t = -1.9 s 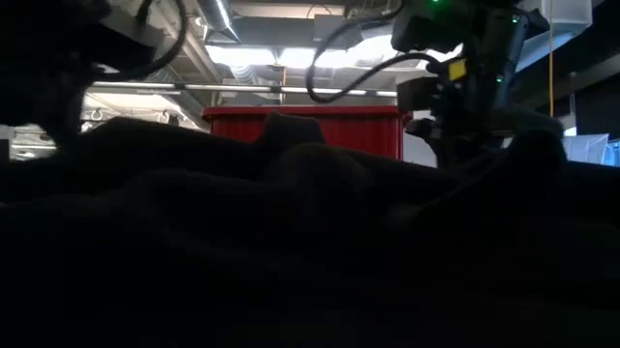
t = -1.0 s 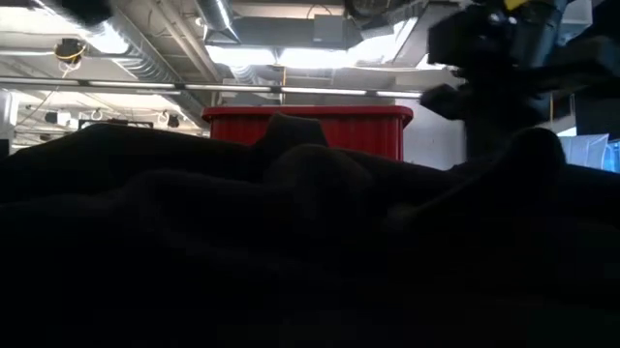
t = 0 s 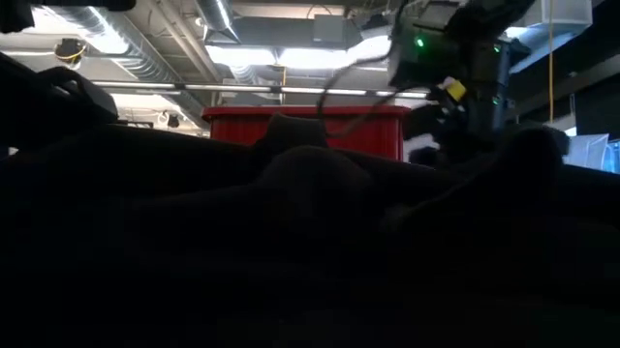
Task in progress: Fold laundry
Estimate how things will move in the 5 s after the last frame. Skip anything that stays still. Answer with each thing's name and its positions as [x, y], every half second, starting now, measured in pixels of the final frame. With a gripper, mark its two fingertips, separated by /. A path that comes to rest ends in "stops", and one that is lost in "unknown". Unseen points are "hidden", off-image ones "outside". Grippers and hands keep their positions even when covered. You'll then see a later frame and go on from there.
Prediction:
black garment: [310, 242] [316, 239] [340, 235] [363, 237] [363, 237] [360, 237] [333, 236] [290, 233] [281, 232] [287, 234] [304, 239]
left gripper: [0, 232]/[24, 227] [27, 242]/[42, 242] [77, 240]/[93, 239] [111, 232]/[135, 230] [111, 220]/[146, 221] [94, 234]/[121, 235] outside outside outside outside outside
right gripper: [450, 213]/[465, 213] [498, 219]/[508, 219] [568, 216]/[573, 216] [587, 205]/[590, 205] [505, 184]/[514, 184] [462, 195]/[476, 195] [456, 209]/[469, 209] [457, 212]/[466, 212] [442, 204]/[454, 206] [438, 201]/[453, 204] [457, 209]/[470, 210]

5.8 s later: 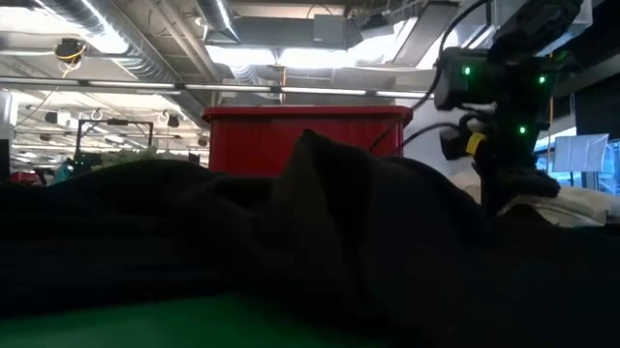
black garment: [329, 247] [329, 247] [318, 243] [295, 231] [291, 231] [291, 232] [291, 232] [294, 233] stops
left gripper: outside outside outside outside outside [5, 184]/[47, 177] [2, 201]/[28, 198] [0, 217]/[6, 217] [0, 201]/[5, 200] [0, 174]/[0, 174] [5, 227]/[21, 224]
right gripper: [487, 220]/[496, 220] [450, 182]/[459, 183] [478, 220]/[489, 221] [511, 240]/[520, 240] [520, 225]/[530, 225] [451, 199]/[460, 199] [416, 204]/[425, 203] [439, 216]/[448, 216] [430, 201]/[438, 201] [439, 193]/[449, 195] [496, 246]/[510, 246]

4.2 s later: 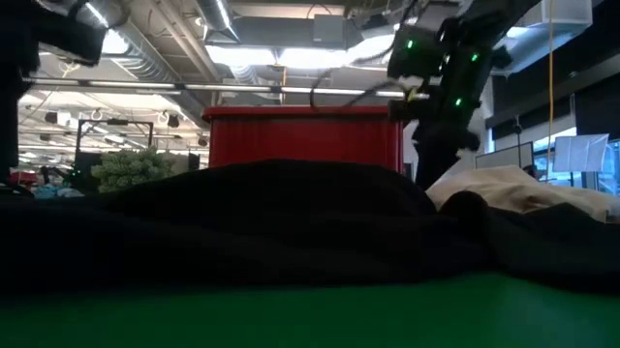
black garment: [295, 234] [295, 234] [299, 238] [307, 247] stops
left gripper: [0, 189]/[8, 186] [2, 195]/[9, 194] [16, 227]/[32, 225] [43, 227]/[58, 227] [68, 198]/[79, 202] outside outside outside outside outside outside
right gripper: [417, 191]/[424, 191] [462, 215]/[473, 216] [527, 246]/[537, 246] [604, 246]/[606, 246] outside [588, 102]/[618, 106] [584, 111]/[617, 117] [583, 138]/[604, 141] [582, 139]/[596, 141] [574, 135]/[593, 137] [566, 132]/[591, 134]

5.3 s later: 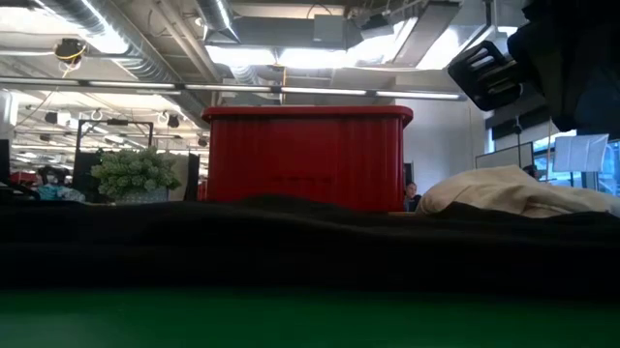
black garment: [308, 248] [308, 264] [308, 273] [308, 275] [308, 275] [308, 275] [308, 275] [308, 275] [308, 275] [308, 275] [303, 260]
right gripper: [562, 130]/[589, 132] [562, 131]/[588, 133] [546, 141]/[568, 143] [513, 159]/[529, 161] outside outside outside outside outside outside outside

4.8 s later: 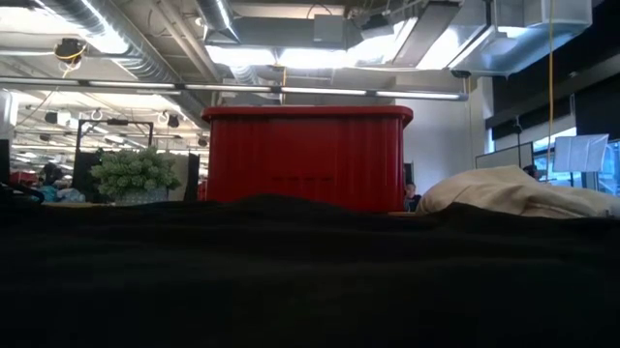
black garment: [308, 276] [295, 237] [303, 205] [310, 174] [310, 174] [290, 200] [270, 215] [270, 223] [268, 226] [257, 224] [252, 224]
right gripper: outside outside outside outside outside [480, 85]/[489, 91] [460, 128]/[468, 133] [440, 130]/[448, 135] [433, 151]/[439, 155] [437, 176]/[444, 180] [432, 178]/[438, 182]

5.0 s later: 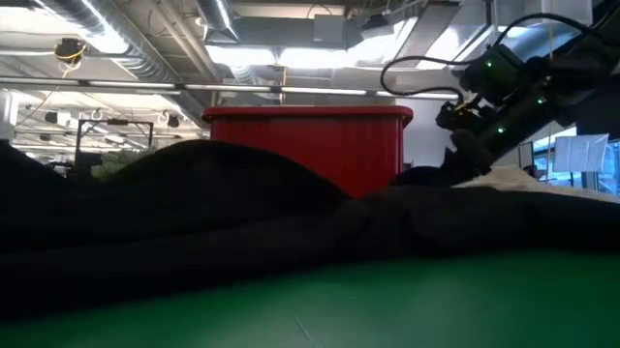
black garment: [252, 224] [260, 220] [272, 211] [272, 206] [259, 221] [264, 224] [259, 224] [271, 239] [283, 251] [292, 248] [295, 246]
right gripper: [432, 178]/[438, 182] [411, 154]/[416, 158] [400, 123]/[406, 128] [389, 93]/[394, 99] [384, 104]/[387, 113] [376, 170]/[386, 175] [432, 216]/[453, 220] [520, 233]/[536, 235] [587, 236]/[599, 236] [569, 186]/[581, 185] [499, 130]/[523, 128]

